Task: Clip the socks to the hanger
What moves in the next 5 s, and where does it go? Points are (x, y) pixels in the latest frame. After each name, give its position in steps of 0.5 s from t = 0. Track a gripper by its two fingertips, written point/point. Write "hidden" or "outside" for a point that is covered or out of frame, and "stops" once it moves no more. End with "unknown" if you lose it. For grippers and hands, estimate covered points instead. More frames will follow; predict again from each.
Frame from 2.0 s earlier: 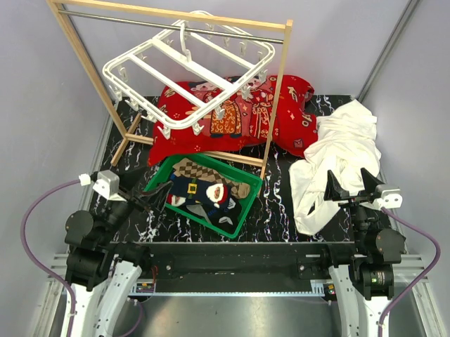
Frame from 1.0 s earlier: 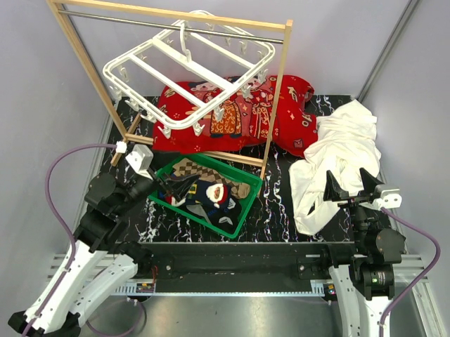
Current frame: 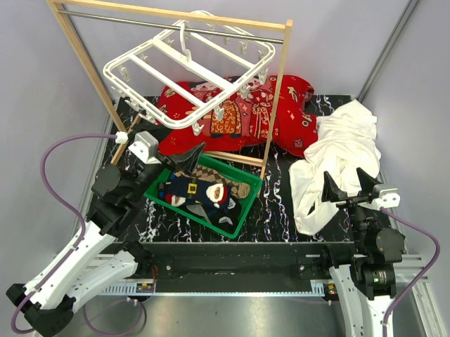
white plastic clip hanger: (188, 72) (188, 71) (189, 72) (188, 72) (188, 71) (187, 69) (184, 66) (180, 65) stops
robot's left gripper: (180, 122)/(205, 141) (181, 115)/(207, 133) (183, 113)/(205, 129) (185, 113)/(204, 126) (192, 117)/(200, 123) (190, 120)/(196, 123) (187, 124)/(191, 126) (187, 127)/(192, 128) stops
robot's right gripper: (327, 170)/(357, 167) (327, 170)/(357, 167) (326, 170)/(357, 167) (326, 171)/(356, 167) (326, 171)/(356, 167) (302, 164)/(326, 157) (271, 170)/(287, 169) (230, 197)/(245, 194) (218, 201)/(226, 200) (223, 201)/(229, 201) (223, 203)/(225, 203)

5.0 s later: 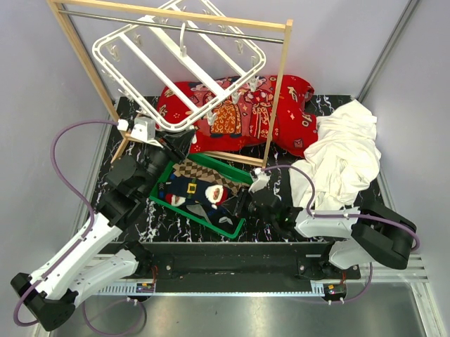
white plastic clip hanger: (179, 65) (181, 65) (180, 65) (176, 65) (177, 66) (177, 67) (183, 68) (186, 68) (185, 68) (186, 69) (201, 69)
navy Santa sock: (201, 192) (202, 186) (207, 180) (215, 174) (214, 171) (214, 168) (213, 167) (213, 166) (213, 165) (213, 164) (210, 160)
robot's left gripper: (189, 128)/(193, 129) (190, 126)/(195, 127) (197, 123)/(201, 125) (204, 124)/(208, 127) (206, 123)/(210, 125) (210, 125)/(214, 128) (213, 128)/(217, 132) (213, 129)/(216, 133) (213, 131)/(217, 135) (214, 131)/(218, 135) (206, 125)/(222, 142)
robot's right gripper: (223, 203)/(226, 203) (221, 194)/(221, 194) (230, 174)/(230, 174) (231, 161)/(231, 161) (223, 160)/(223, 160) (224, 152)/(224, 152) (222, 148)/(222, 148) (225, 148)/(225, 148) (224, 145)/(224, 145) (223, 142)/(223, 142) (222, 140)/(222, 140)

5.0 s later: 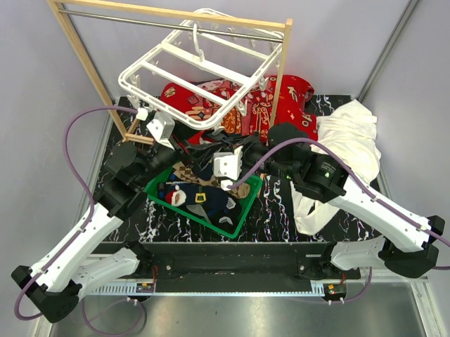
white plastic clip hanger: (202, 69) (196, 69) (198, 70) (201, 70) (197, 69) (200, 70) (199, 70) (198, 70) (192, 66) (186, 63) (188, 63)
navy Santa sock: (210, 159) (217, 161) (213, 158) (215, 155) (204, 158) (206, 161) (204, 161) (202, 160) (174, 154) (165, 154) (170, 149)
robot's left gripper: (206, 125)/(222, 142) (195, 120)/(216, 136) (189, 120)/(211, 135) (188, 121)/(211, 136) (188, 121)/(211, 136) (187, 119)/(210, 135) (186, 121)/(209, 139) (175, 132)/(195, 160) (169, 128)/(194, 146) (151, 124)/(178, 132) (166, 122)/(190, 125)
robot's right gripper: (222, 140)/(222, 139) (224, 153)/(229, 130) (227, 143)/(241, 124) (226, 121)/(243, 107) (225, 118)/(238, 106) (226, 116)/(232, 110) (225, 122)/(228, 119) (212, 122)/(214, 119) (190, 120)/(192, 117) (173, 122)/(175, 119) (180, 129)/(182, 126)

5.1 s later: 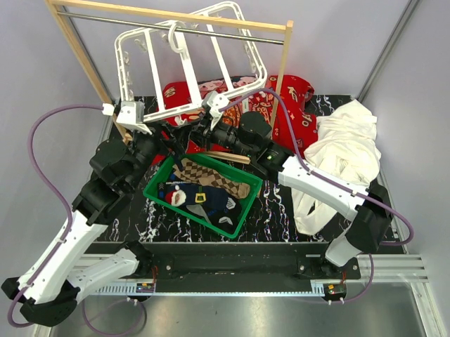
white plastic clip hanger: (189, 64) (195, 66) (201, 68) (200, 67) stops
navy Santa sock: (171, 148) (164, 155) (167, 150) (164, 151) (163, 151) (161, 150) (160, 150) (161, 145) (162, 146) (162, 147) (161, 149)
navy Santa sock: (198, 197) (198, 197) (198, 197) (198, 197) (198, 197) (198, 197) (199, 198) (205, 201) (213, 203) (219, 204) (219, 204)
robot's left gripper: (166, 122)/(191, 125) (167, 119)/(188, 118) (172, 118)/(188, 118) (181, 117)/(184, 118) (178, 115)/(180, 116) (178, 115)/(180, 115) (171, 114)/(174, 114) stops
robot's right gripper: (180, 129)/(182, 126) (179, 130)/(180, 127) (178, 131)/(180, 127) (178, 131)/(180, 128) (193, 152)/(201, 139) (197, 194)/(202, 181) (197, 203)/(200, 194) (213, 195)/(213, 195) (229, 205)/(232, 199) (205, 202)/(206, 191) (206, 214)/(205, 205)

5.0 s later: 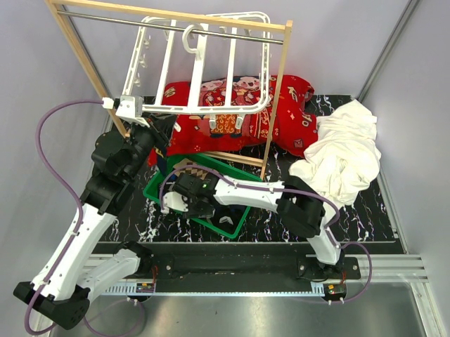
white plastic clip hanger: (198, 67) (198, 66) (198, 66) (200, 67) (199, 69) (201, 70) (203, 70) (205, 70) stops
navy Santa sock: (219, 204) (218, 203) (214, 195) (210, 172) (201, 159) (196, 155) (193, 152) (193, 152) (192, 150) stops
robot's left gripper: (172, 115)/(175, 115) (173, 115)/(176, 115) (175, 116)/(177, 116) (177, 117)/(179, 117) (180, 117)/(181, 118) (181, 118)/(182, 118) (182, 118)/(184, 119) (181, 118)/(187, 119) (174, 119)/(192, 122) (169, 117)/(190, 120) (167, 118)/(189, 121)
robot's right gripper: (205, 214)/(205, 204) (206, 209)/(206, 209) (204, 195)/(204, 195) (201, 165)/(201, 165) (193, 149)/(193, 149) (189, 143)/(189, 143) (188, 139)/(188, 139) (187, 137)/(187, 137) (183, 142)/(190, 130) (200, 153)/(214, 133) (213, 143)/(230, 128)

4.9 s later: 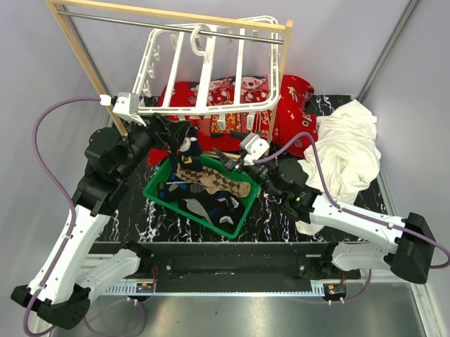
navy Santa sock: (169, 149) (168, 146) (167, 150) (167, 153) (170, 150) (168, 152) (165, 151) (162, 146) (160, 143) stops
navy Santa sock: (189, 149) (192, 145) (193, 147) (190, 150) (190, 150) (189, 149) (188, 148) (183, 146) (181, 144) (185, 146) (184, 139)
robot's left gripper: (167, 118)/(189, 120) (166, 117)/(189, 121) (161, 120)/(184, 129) (183, 122)/(200, 143) (194, 120)/(210, 140) (198, 120)/(213, 140) (206, 117)/(222, 137) (208, 116)/(222, 131) (195, 112)/(206, 125) (192, 111)/(203, 120) (205, 110)/(212, 121)
robot's right gripper: (214, 146)/(230, 130) (206, 136)/(223, 123) (206, 133)/(222, 119) (206, 137)/(220, 123) (212, 129)/(223, 119) (214, 129)/(217, 125) (213, 131)/(215, 127) (209, 131)/(211, 128) (206, 129)/(208, 127) stops

